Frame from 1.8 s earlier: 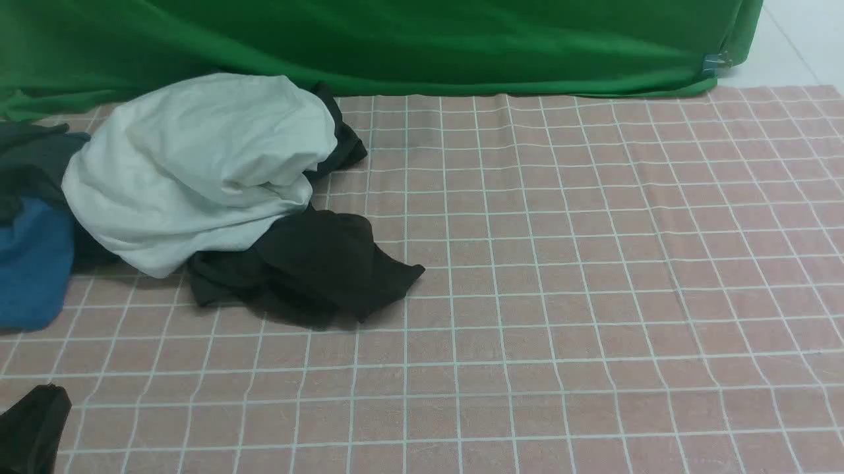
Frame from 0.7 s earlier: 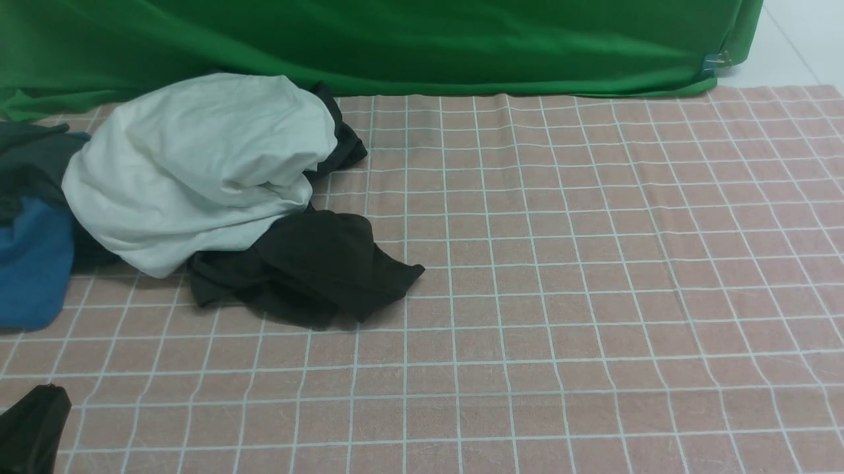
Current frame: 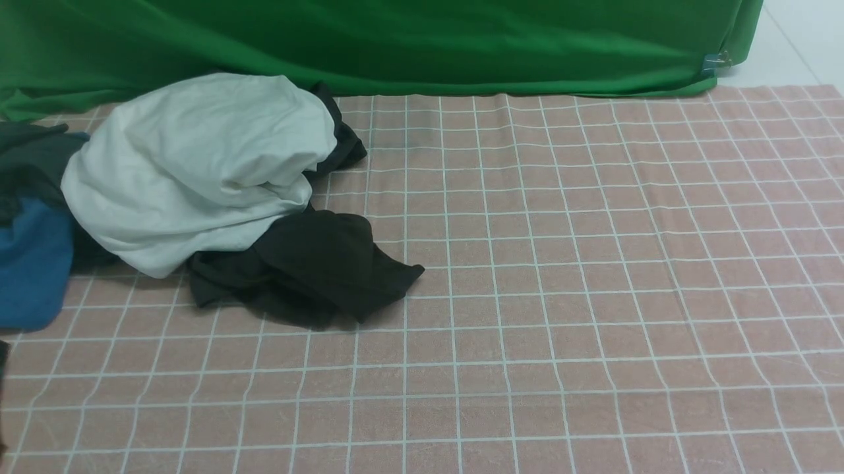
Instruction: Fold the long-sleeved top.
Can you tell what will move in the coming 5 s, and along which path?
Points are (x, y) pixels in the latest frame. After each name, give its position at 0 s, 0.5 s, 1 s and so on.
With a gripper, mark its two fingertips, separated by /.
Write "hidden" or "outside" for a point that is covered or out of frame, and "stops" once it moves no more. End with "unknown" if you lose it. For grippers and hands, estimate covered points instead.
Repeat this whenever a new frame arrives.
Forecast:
white garment: (198, 169) (198, 169) (198, 169) (198, 169) (198, 169) (198, 169) (198, 169) hidden hidden hidden (44, 221)
robot's left gripper: outside outside (164, 333)/(166, 333) (252, 317)/(254, 319) (240, 249)/(242, 251) (287, 217)/(288, 218) (240, 131)/(289, 160) (272, 166)/(280, 174) outside outside outside/(7, 154)
robot's right gripper: outside outside outside outside outside (773, 315)/(790, 305) (764, 301)/(781, 289) (762, 287)/(779, 277) (757, 288)/(774, 278) (755, 289)/(772, 280) (752, 303)/(768, 293)

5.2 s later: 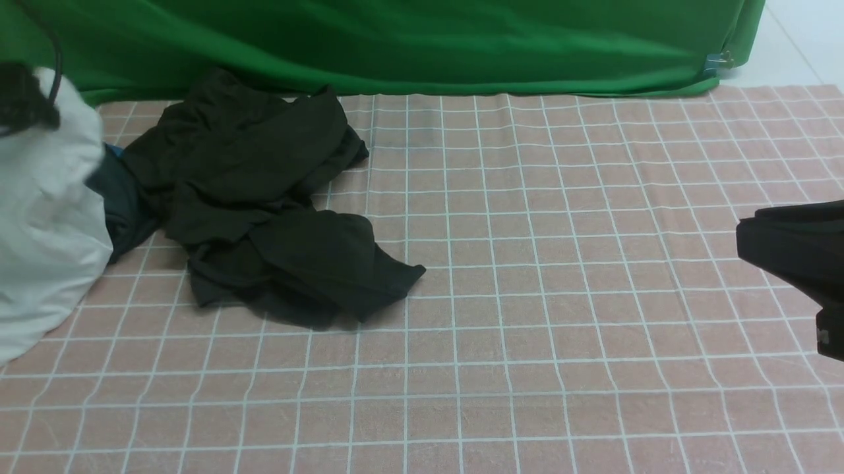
black long-sleeved top: (268, 208) (268, 208) (268, 208) (268, 208) (268, 208) (268, 208) (271, 210) (274, 212) (291, 210) (314, 186) (370, 212)
white garment: (44, 221) (66, 221) (66, 221) (40, 245) (30, 245) (44, 232) stops
robot's left gripper: outside/(44, 131) (209, 120)/(228, 129) (77, 174)/(130, 206) outside outside (35, 110)/(100, 122) (185, 184)/(219, 200) (226, 201)/(248, 211) (261, 137)/(265, 139) outside (512, 89)/(515, 95)
robot's right gripper: (752, 303)/(768, 294) (748, 304)/(764, 294) (748, 304)/(764, 295) (748, 300)/(764, 291) (749, 300)/(764, 291) (748, 301)/(764, 292) (749, 298)/(764, 288) (750, 290)/(766, 280) (750, 290)/(766, 281) (767, 228)/(787, 219) outside

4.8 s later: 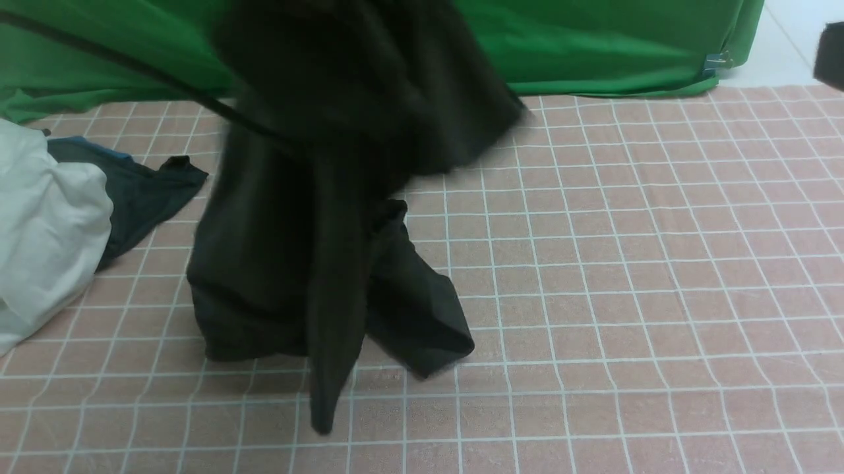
black long-sleeved top: (346, 182) (406, 259) (455, 320) (455, 320) (455, 320) (455, 320) (455, 322) (449, 320) (432, 317) (406, 335) (401, 340)
robot's left gripper: outside (625, 265)/(628, 270) (636, 252)/(675, 324) (492, 295)/(499, 312) (416, 466)/outside (415, 453)/outside (405, 448)/outside (359, 467)/(361, 473) (199, 388)/(201, 396) (82, 441)/(85, 449) (40, 419)/(45, 427)
robot's right gripper: (828, 126)/outside outside outside outside outside outside outside outside (781, 304)/(817, 296) (619, 410)/(670, 371) (669, 406)/(729, 381)

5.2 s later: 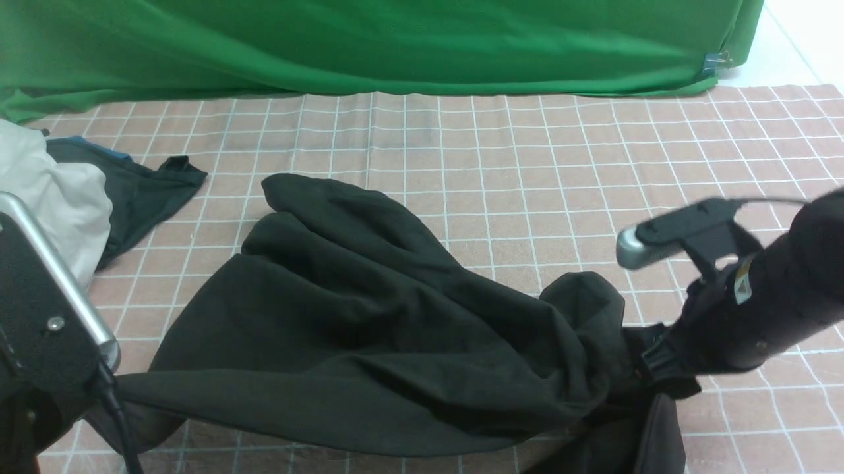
black long-sleeved top: (401, 340) (394, 297) (396, 167) (423, 325) (430, 342) (435, 355) (435, 355) (444, 334) (400, 181) (457, 142) (475, 159)
robot's left gripper: (42, 422)/(46, 429) (2, 313)/(8, 320) outside (13, 345)/(18, 352) outside (9, 470)/outside outside outside outside outside outside
robot's right gripper: (672, 438)/(733, 419) (689, 403)/(694, 400) outside outside outside/(796, 466) (679, 388)/(738, 386) (623, 385)/(674, 378) (659, 333)/(666, 332) outside outside outside

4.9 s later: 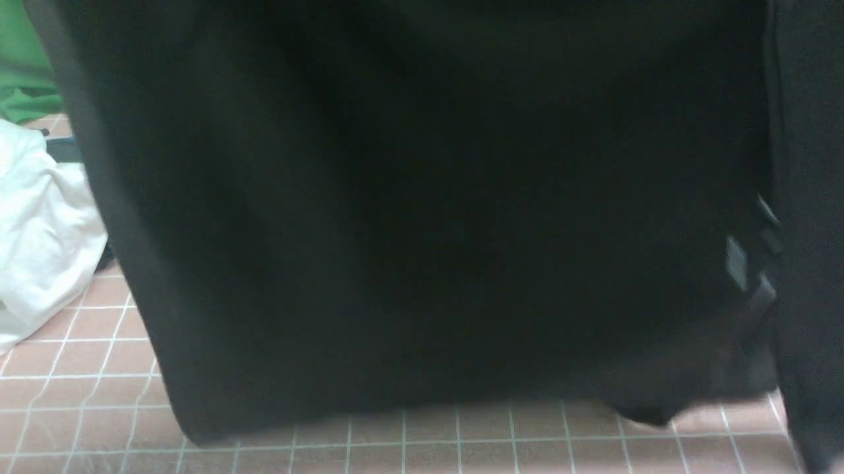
black long-sleeved top: (462, 184) (527, 59) (422, 237) (482, 188) (547, 162) (550, 174) (551, 193) (555, 211) (557, 219) stops
robot's left gripper: outside outside outside outside outside outside (224, 37)/(266, 65) (196, 62)/(243, 80) (248, 199)/(272, 208) (231, 238)/(267, 250) (234, 228)/(238, 229)
robot's right gripper: outside outside outside outside outside (796, 44)/(803, 44) (753, 100)/(807, 100) (805, 121)/(839, 123) (669, 373)/(696, 365) (644, 384)/(670, 375) (686, 443)/(712, 430)

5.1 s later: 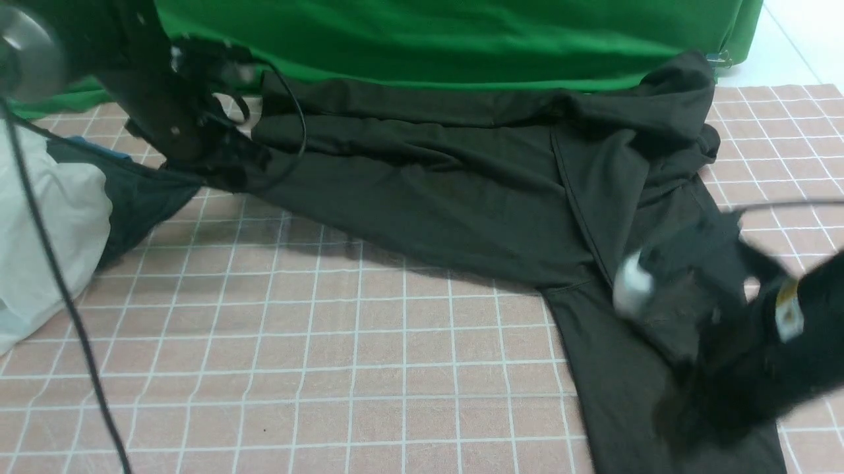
black long-sleeved top: (554, 219) (554, 219) (554, 219) (554, 219) (554, 219) (554, 219) (554, 219) (555, 220) (555, 220) (514, 261) (473, 302)
robot's left gripper: (226, 207)/(230, 208) (215, 208)/(220, 209) (220, 208)/(224, 209) (219, 212)/(223, 213) (219, 212)/(223, 214) (225, 212)/(230, 213) (225, 214)/(229, 216) (225, 216)/(229, 217) (197, 203)/(201, 205) (117, 307)/(123, 308) outside
robot's right gripper: outside/(716, 463) outside outside outside outside outside outside outside outside outside outside

